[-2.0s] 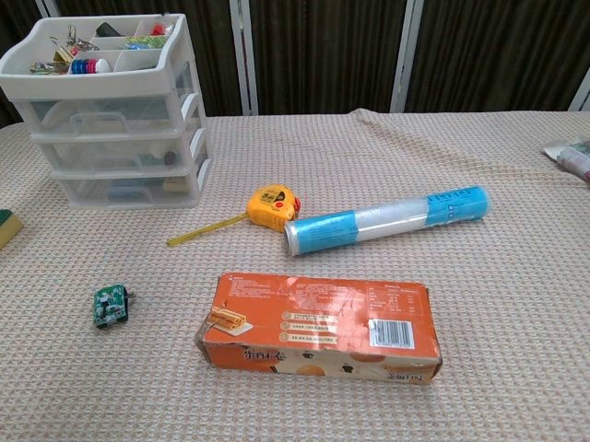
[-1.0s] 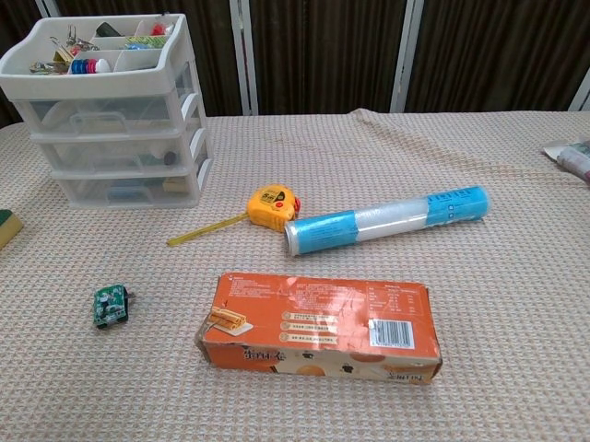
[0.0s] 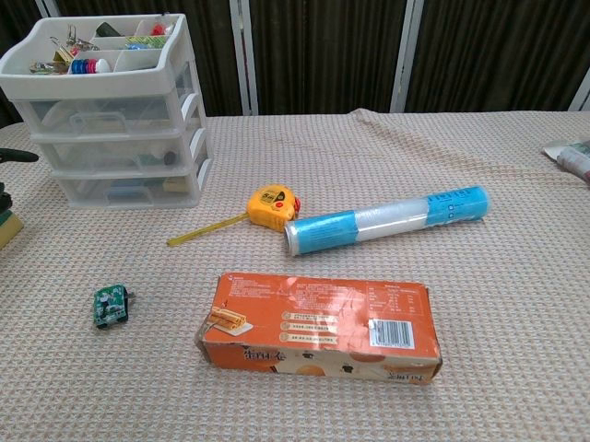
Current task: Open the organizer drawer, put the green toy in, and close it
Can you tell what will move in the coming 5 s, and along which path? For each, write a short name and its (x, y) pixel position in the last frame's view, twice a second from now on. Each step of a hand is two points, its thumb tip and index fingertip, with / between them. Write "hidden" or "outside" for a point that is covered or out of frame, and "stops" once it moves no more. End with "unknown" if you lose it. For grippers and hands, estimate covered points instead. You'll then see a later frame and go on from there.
clear plastic drawer: (109, 104) (109, 104) (109, 104) (109, 104) (109, 104) (109, 104) (102, 113) (100, 116) stops
left robot hand: (0, 187)/(38, 158) (37, 164)/(77, 147) (57, 144)/(94, 131) (64, 143)/(96, 128) (83, 144)/(112, 130) (98, 142)/(125, 128) (91, 150)/(121, 143) (59, 157)/(92, 152) (13, 137)/(58, 121) (1, 111)/(26, 81) (2, 122)/(36, 105)

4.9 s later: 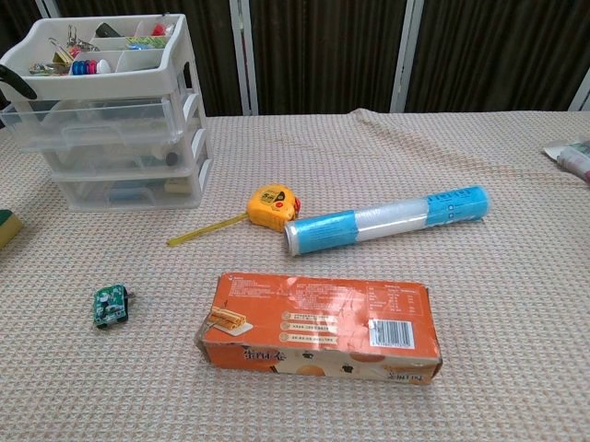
clear plastic drawer: (100, 116) (98, 124) (89, 136) (85, 144) (91, 145) (86, 153) (86, 156) stops
white desk organizer: (113, 111) (114, 112) (106, 119) (103, 122) (104, 122) (101, 126) stops
left robot hand: (0, 120)/(34, 97) (11, 132)/(44, 139) (0, 143)/(26, 146) (0, 151)/(27, 157) (2, 152)/(41, 160) (0, 161)/(23, 168) (0, 163)/(36, 164) (0, 157)/(29, 139) outside outside (21, 303)/(72, 256)

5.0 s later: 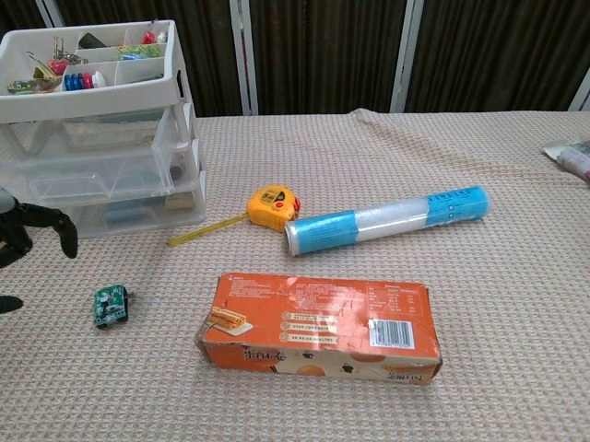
green toy car: (112, 306) (112, 306) (112, 306) (112, 306) (108, 321) (105, 323) (64, 257) (40, 178) (58, 151) (81, 165) (80, 170)
left robot hand: (21, 303)/(72, 256) (59, 315)/(114, 267) (76, 320)/(127, 275) (80, 322)/(126, 281) (88, 322)/(114, 298) (85, 323)/(113, 297) (42, 261)/(77, 229) (20, 186)/(51, 154) (24, 143)/(55, 109) (29, 136)/(67, 97) (6, 127)/(58, 86)

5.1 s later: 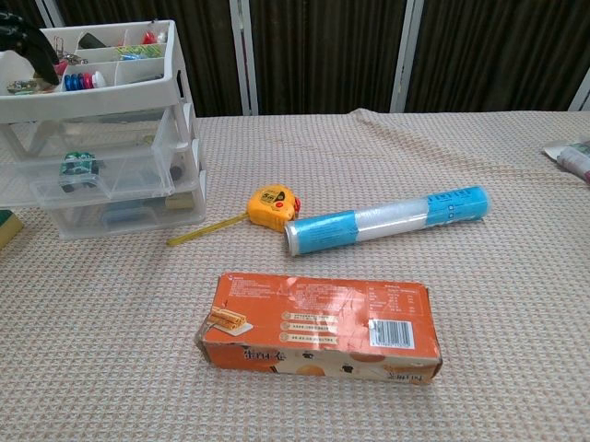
green toy car: (79, 171) (79, 171) (79, 171) (79, 171) (79, 171) (82, 167) (89, 154) (96, 140) (98, 124) (98, 131) (98, 131)
clear plastic drawer: (87, 157) (87, 157) (87, 157) (87, 157) (87, 157) (88, 154) (92, 144) (95, 130) (97, 116) (96, 122) (96, 122)
left robot hand: (0, 124)/(56, 83) (0, 92)/(7, 85) (0, 144)/(15, 152) (0, 147)/(37, 158) (0, 151)/(51, 163) (0, 156)/(64, 171) (0, 141)/(63, 154) (0, 130)/(53, 141) (0, 115)/(33, 121) (0, 112)/(22, 117) (0, 110)/(8, 112)

